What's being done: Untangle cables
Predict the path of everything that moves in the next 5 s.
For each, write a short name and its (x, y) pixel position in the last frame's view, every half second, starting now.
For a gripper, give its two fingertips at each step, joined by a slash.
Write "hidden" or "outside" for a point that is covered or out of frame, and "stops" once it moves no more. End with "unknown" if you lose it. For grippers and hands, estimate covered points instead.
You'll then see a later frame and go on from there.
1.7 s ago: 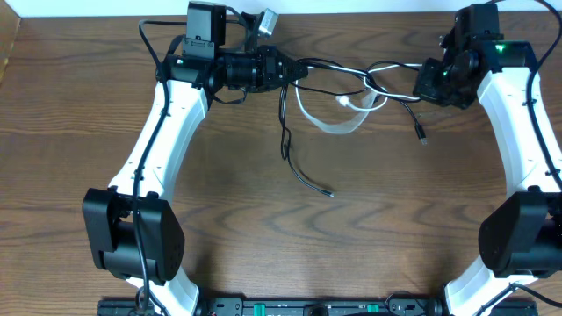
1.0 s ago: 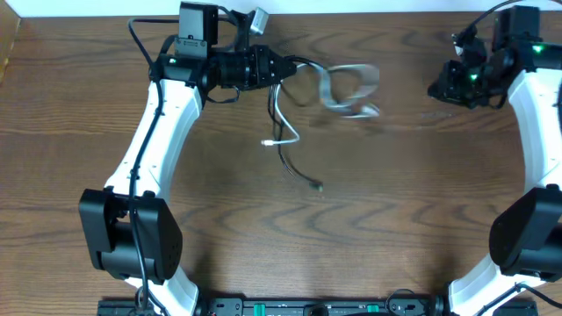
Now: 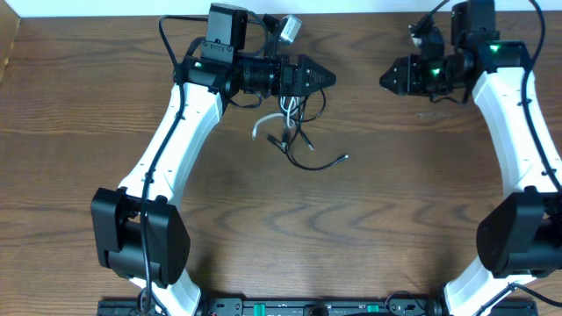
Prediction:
white cable: (283, 107) (282, 103) (281, 100) (284, 96) (293, 91) (293, 91) (297, 90) (296, 74) (306, 70) (320, 76) (362, 92)
black cable: (303, 125) (303, 121) (304, 118) (306, 115) (309, 109) (309, 109) (314, 110) (321, 114) (327, 118) (349, 131) (378, 141)
black USB cable: (296, 114) (294, 109) (292, 105) (293, 101) (295, 98) (295, 98) (302, 98) (307, 104) (315, 110) (333, 119) (362, 122)
robot's left gripper: (312, 78)/(333, 78) (295, 63)/(320, 42) (291, 57)/(306, 21) (291, 57)/(308, 24) (247, 63)/(277, 59) (260, 85)/(285, 94) (274, 100)/(278, 102) (287, 58)/(288, 59) (300, 56)/(301, 56) (308, 54)/(309, 54) (270, 43)/(289, 44)
robot's right gripper: (380, 81)/(396, 83) (294, 95)/(320, 83) (285, 88)/(306, 82) (321, 85)/(321, 85) (349, 98)/(353, 99) (348, 100)/(361, 101) (346, 100)/(364, 101) (335, 89)/(346, 89) (327, 87)/(344, 90) (326, 108)/(328, 109) (360, 87)/(360, 87)

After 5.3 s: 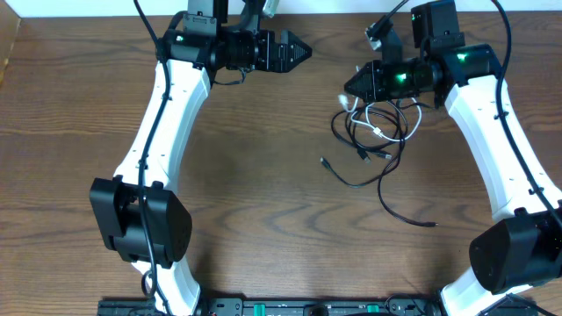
white cable: (379, 109) (398, 89) (403, 80) (391, 81) (375, 83) (358, 86) (337, 93) (311, 101) (321, 106) (353, 91) (255, 105)
black cable: (385, 155) (394, 149) (396, 147) (376, 138) (345, 123) (309, 107) (277, 94) (280, 91) (288, 93) (307, 87) (217, 99)
black USB cable: (370, 139) (381, 131) (383, 129) (364, 124) (335, 115) (306, 106) (288, 100) (287, 98) (303, 103) (333, 96) (235, 102)
robot's left gripper: (282, 47)/(309, 51) (286, 48)/(313, 54) (331, 85)/(352, 98) (343, 98)/(364, 114) (351, 108)/(352, 109) (259, 49)/(260, 49) (251, 46)/(252, 46) (278, 38)/(279, 39) (293, 43)/(294, 43) (262, 49)/(263, 49) (225, 47)/(226, 47)
robot's right gripper: (346, 87)/(346, 87) (418, 14)/(418, 14) (413, 24)/(413, 24) (413, 29)/(413, 29) (414, 32)/(414, 32) (435, 67)/(435, 67) (418, 86)/(449, 98) (336, 79)/(360, 73) (306, 100)/(309, 99) (369, 78)/(369, 78) (462, 73)/(462, 73)

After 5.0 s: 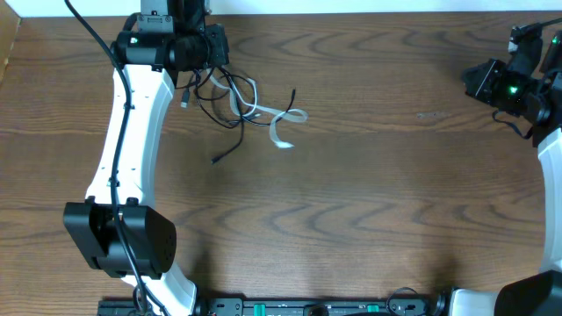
white cable: (255, 105) (285, 103) (307, 101) (306, 100) (314, 101) (368, 77) (348, 91) (317, 106) (315, 104) (317, 101) (318, 100)
black cable: (217, 99) (257, 94) (290, 90) (292, 94) (295, 93) (291, 98) (279, 101) (272, 101) (273, 101) (278, 100) (279, 100)
black USB cable: (235, 102) (269, 99) (298, 97) (299, 97) (304, 96) (309, 103) (299, 104) (288, 103) stops
robot's left gripper: (225, 47)/(226, 47) (262, 33)/(263, 32) (292, 33)/(292, 33) (294, 27)/(295, 27) (289, 35)/(290, 34) (254, 56)/(255, 56) (232, 57)/(233, 56) (230, 54)/(232, 54) (236, 54)/(237, 54) (265, 50)/(266, 50) (266, 49)/(267, 49)
robot's right gripper: (462, 73)/(462, 73) (371, 72)/(386, 71) (291, 82)/(303, 79) (280, 83)/(288, 81) (300, 82)/(300, 82) (425, 37)/(425, 37) (531, 62)/(531, 62) (551, 103)/(551, 103) (508, 41)/(518, 45) (337, 83)/(350, 82) (303, 97)/(316, 102)

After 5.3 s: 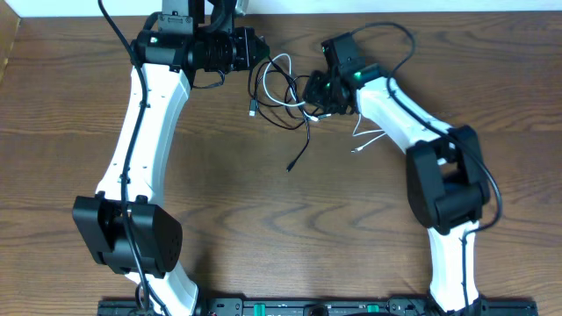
white cable: (318, 100) (386, 71) (516, 112) (520, 82) (513, 56) (534, 83) stops
black cable: (279, 100) (289, 99) (276, 104) (272, 105) (272, 105) (272, 105) (274, 104) (285, 95) (294, 83) stops
black USB cable: (290, 101) (307, 105) (293, 106) (288, 105) (288, 105) (288, 105) (289, 104) (298, 98) (307, 94) (306, 93) (301, 90)
robot's left gripper: (266, 49)/(267, 49) (253, 51)/(255, 51) (239, 54)/(240, 54) (238, 57)/(240, 57) (238, 61)/(240, 61) (238, 62)/(240, 62) (246, 59)/(247, 59) (278, 37)/(279, 37) (290, 35)/(291, 36) stops
robot's right gripper: (305, 96)/(314, 101) (376, 64)/(376, 64) (544, 60)/(544, 60) (560, 27)/(560, 27) outside (541, 46)/outside (479, 16)/(512, 36) (362, 35)/(394, 37) (326, 78)/(347, 73) (323, 92)/(335, 84) (307, 84)/(319, 74)

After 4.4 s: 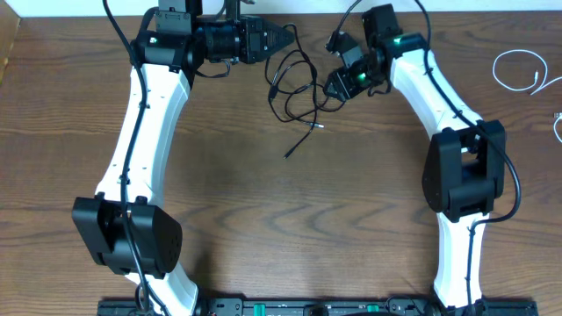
black cable: (294, 83) (291, 83) (287, 83) (285, 102) (281, 114) (279, 113) (276, 112) (276, 98) (276, 89) (279, 77) (270, 70)
black USB cable: (306, 94) (302, 90) (297, 87) (319, 98) (335, 107) (335, 121) (335, 135) (332, 134) (328, 129) (340, 127) (354, 128)
robot's left gripper: (291, 36)/(292, 36) (291, 36)/(292, 36) (287, 41)/(288, 41) (252, 64)/(254, 64) (230, 82)/(232, 82) (206, 79)/(208, 79) (249, 59)/(251, 59) (269, 35)/(270, 35) (269, 35)/(271, 35) (269, 35)/(270, 35) (195, 23)/(197, 23)
robot's right gripper: (325, 91)/(337, 84) (309, 87)/(321, 77) (311, 83)/(311, 83) (369, 77)/(369, 77) (415, 93)/(415, 93) (500, 132)/(500, 132) (422, 108)/(452, 116) (311, 102)/(337, 85) (307, 114)/(325, 102) (332, 110)/(342, 109) (409, 118)/(425, 121)

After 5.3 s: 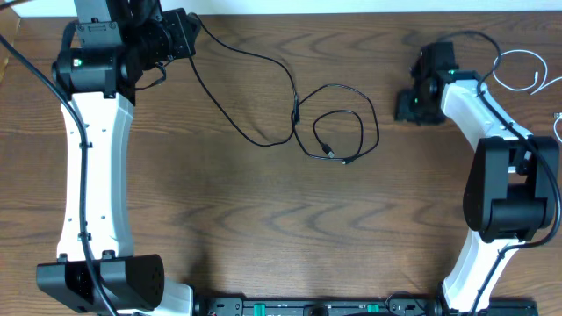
black cable: (245, 86) (251, 94) (259, 102) (284, 102) (364, 75) (483, 66) (443, 53) (504, 120) (550, 176) (535, 181) (533, 168)
black USB cable: (341, 128) (341, 128) (341, 128) (341, 128) (350, 123) (425, 133) (433, 145) stops
robot's left gripper: (196, 25)/(198, 25) (212, 38)/(214, 38) (218, 39)/(218, 38) (226, 54)/(234, 39) (189, 63)/(223, 41) (192, 61)/(227, 47) (293, 80)/(318, 87) (294, 83)/(318, 92) (278, 76)/(304, 86) (269, 77)/(297, 88) (258, 79)/(291, 90)
robot's right gripper: (394, 112)/(415, 114) (282, 101)/(302, 87) (228, 112)/(230, 84) (234, 80)/(234, 80) outside outside outside outside outside outside (513, 57)/(550, 84)

